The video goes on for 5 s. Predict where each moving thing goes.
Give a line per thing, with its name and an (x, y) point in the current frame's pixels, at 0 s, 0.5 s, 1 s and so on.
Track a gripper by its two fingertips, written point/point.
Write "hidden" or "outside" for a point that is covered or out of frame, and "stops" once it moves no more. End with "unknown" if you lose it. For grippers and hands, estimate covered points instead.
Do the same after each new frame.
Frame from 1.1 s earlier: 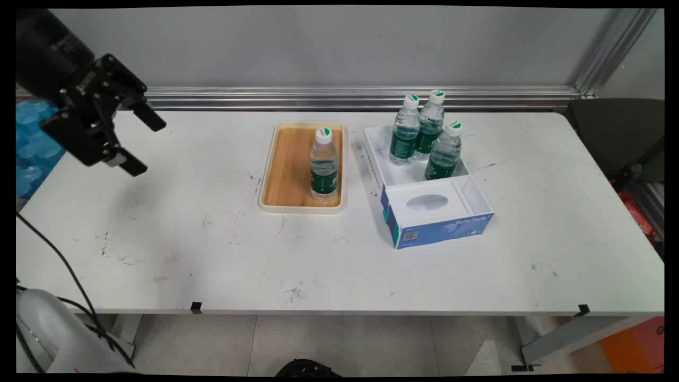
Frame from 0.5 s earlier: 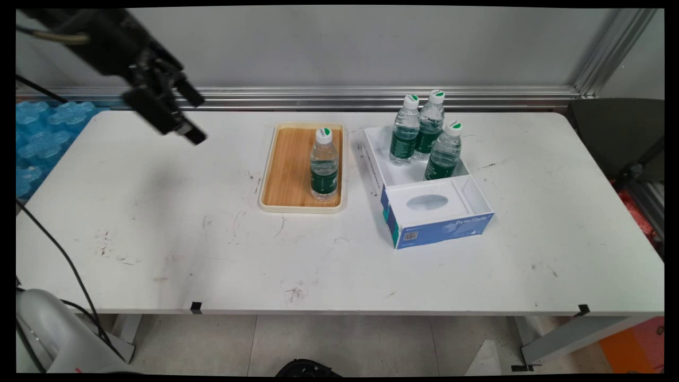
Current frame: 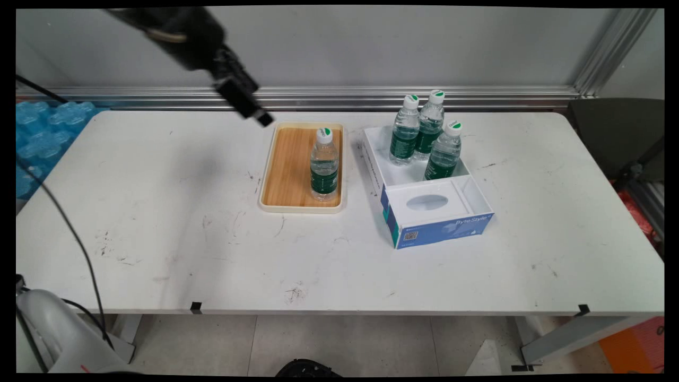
water bottle with green label: (405, 132) (405, 132) (405, 132) (405, 132) (405, 132) (405, 132) (405, 127) (404, 111) (391, 86) (363, 66) (331, 59)
black robot gripper: (267, 122)/(256, 89) (324, 117)/(308, 87) (368, 127)/(351, 96) (395, 135)/(378, 104) (412, 138)/(396, 108) (418, 135)/(405, 113) (418, 128)/(408, 111) (417, 111)/(408, 96) (404, 87)/(396, 72) (375, 68)/(369, 53) (341, 62)/(337, 47)

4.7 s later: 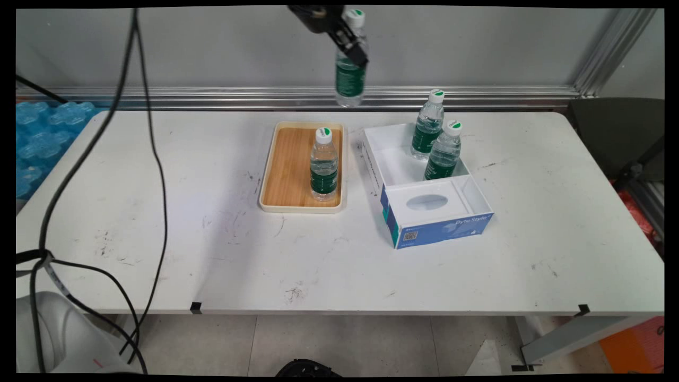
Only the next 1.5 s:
water bottle with green label: (351, 60) (320, 58) (320, 79) (322, 101)
black robot gripper: (363, 63)/(358, 48) (330, 62)/(327, 47) (326, 81)/(324, 66) (325, 102)/(323, 87)

